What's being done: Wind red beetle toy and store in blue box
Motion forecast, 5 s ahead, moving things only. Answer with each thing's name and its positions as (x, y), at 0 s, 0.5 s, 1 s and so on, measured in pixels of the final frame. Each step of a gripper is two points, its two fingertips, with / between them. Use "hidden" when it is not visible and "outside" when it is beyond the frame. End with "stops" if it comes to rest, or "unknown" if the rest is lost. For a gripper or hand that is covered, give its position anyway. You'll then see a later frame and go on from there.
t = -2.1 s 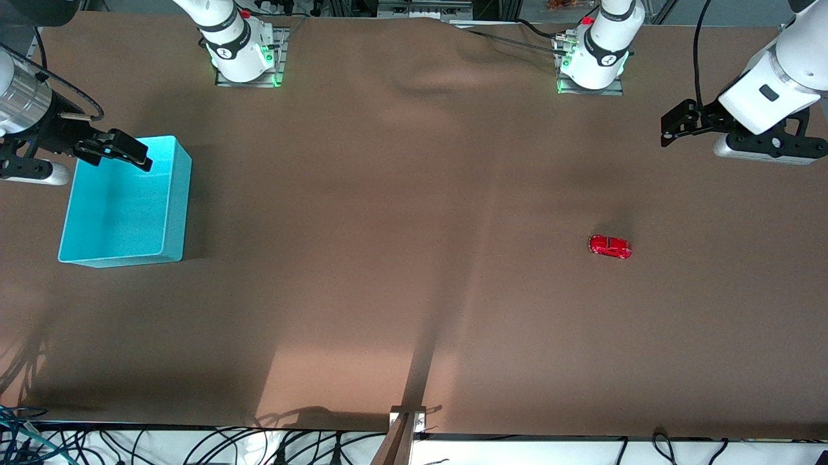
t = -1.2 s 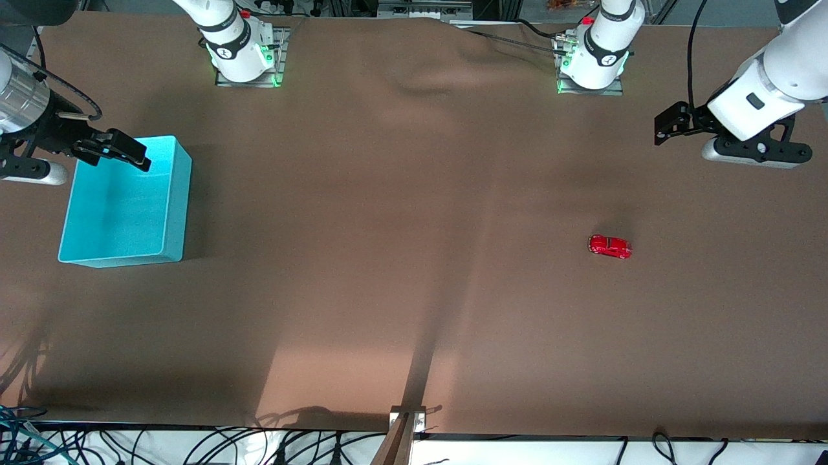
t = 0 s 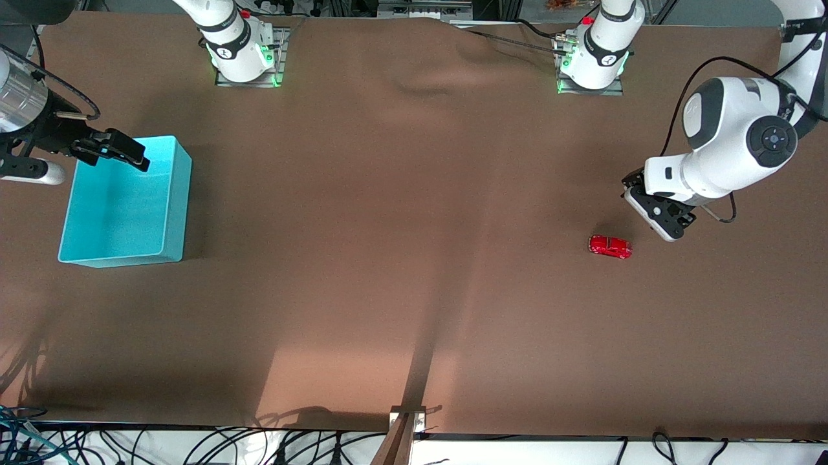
red beetle toy car: (609, 247) (609, 247) (609, 247) (609, 247) (609, 246) (629, 247) (638, 248) (644, 249) (646, 249) (613, 244) (514, 231)
robot's left gripper: (623, 199)/(647, 229) (615, 220)/(626, 253) (611, 227)/(615, 259) (607, 233)/(609, 254) (608, 236)/(609, 251) (632, 239)/(633, 254) (638, 240)/(639, 255) (645, 241)/(647, 256) (646, 239)/(648, 256) (650, 235)/(654, 266) (657, 238)/(662, 269)

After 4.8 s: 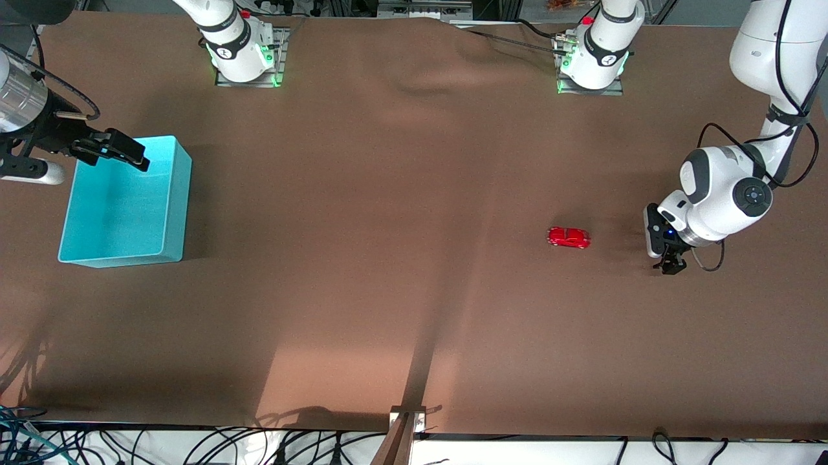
red beetle toy car: (568, 238) (434, 220) (334, 209) (283, 204) (273, 203) stops
robot's left gripper: (651, 235)/(655, 267) (666, 241)/(674, 273) (686, 237)/(707, 271) (682, 210)/(716, 237) (680, 178)/(722, 194) (672, 137)/(722, 150) (655, 150)/(703, 162) (652, 151)/(700, 164) (646, 149)/(693, 164) stops
robot's right gripper: (97, 161)/(144, 166) (97, 161)/(144, 166) (97, 161)/(144, 166) (97, 161)/(144, 166) (102, 162)/(149, 167) (156, 173)/(201, 170) (193, 190)/(226, 165) (236, 207)/(254, 175) (252, 209)/(264, 179) (265, 209)/(271, 189) (268, 210)/(272, 197)

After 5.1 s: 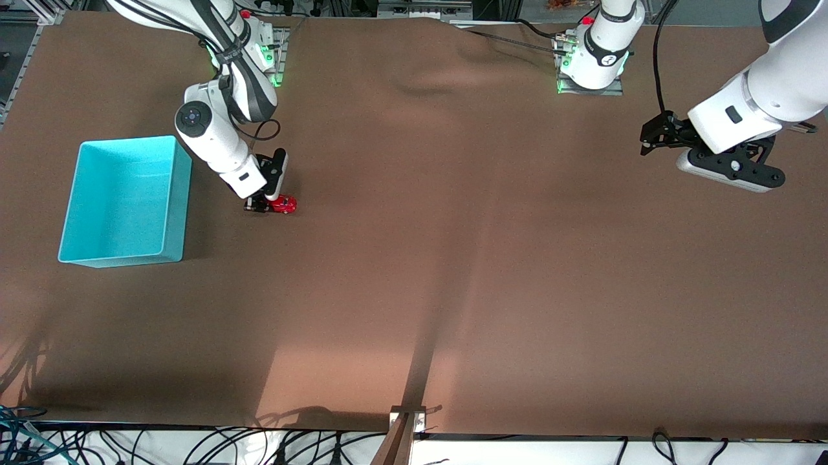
red beetle toy car: (276, 204) (241, 200) (148, 174) (91, 160) (106, 161) (133, 167) (148, 172) (153, 177) stops
robot's right gripper: (266, 211)/(270, 197) (207, 200)/(213, 183) (115, 174)/(124, 155) (78, 166)/(83, 148) (111, 172)/(113, 155) (135, 178)/(137, 163) (141, 178)/(142, 162) (137, 188)/(140, 156) (119, 203)/(127, 165) (105, 189)/(135, 157) (102, 168)/(149, 161)

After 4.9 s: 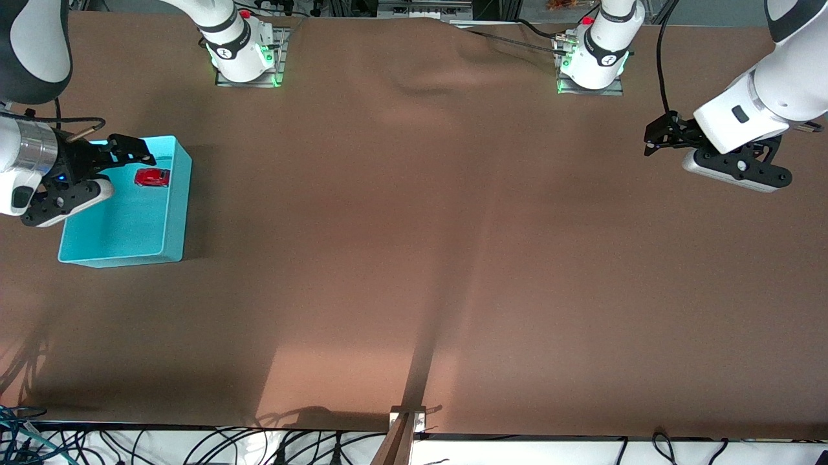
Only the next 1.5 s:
robot's right gripper: (105, 174)/(150, 163) (99, 147)/(149, 144) (93, 153)/(143, 150) (84, 138)/(133, 135)

